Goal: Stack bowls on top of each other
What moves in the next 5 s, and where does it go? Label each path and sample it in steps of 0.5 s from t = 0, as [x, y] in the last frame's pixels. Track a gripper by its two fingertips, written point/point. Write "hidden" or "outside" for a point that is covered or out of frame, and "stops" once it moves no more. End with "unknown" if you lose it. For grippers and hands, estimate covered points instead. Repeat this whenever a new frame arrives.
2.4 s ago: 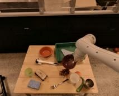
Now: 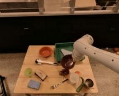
dark purple bowl: [68, 62] [62, 58] [57, 54] [54, 52] [51, 50] [48, 48] [47, 48] [46, 48] [45, 48] [44, 49] [45, 50]
robot's right gripper: [77, 63]/[75, 63] [71, 59]/[70, 59] [65, 55]/[64, 55] [61, 51]/[60, 51] [57, 49]/[55, 49] [55, 49]/[54, 49] [53, 49]/[52, 49] [52, 48]/[51, 48] [51, 49]/[50, 49] [51, 50]/[49, 50] [53, 51]/[46, 50]

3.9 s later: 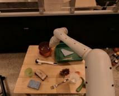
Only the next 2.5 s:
dark purple bowl: [45, 47] [45, 48] [45, 49] [45, 50] [46, 51] [46, 51]
robot's right gripper: [51, 49]/[50, 48] [51, 50]/[50, 50] [53, 51]/[47, 50] [55, 51]/[44, 49] [55, 50]/[45, 49] [56, 50]/[46, 48]

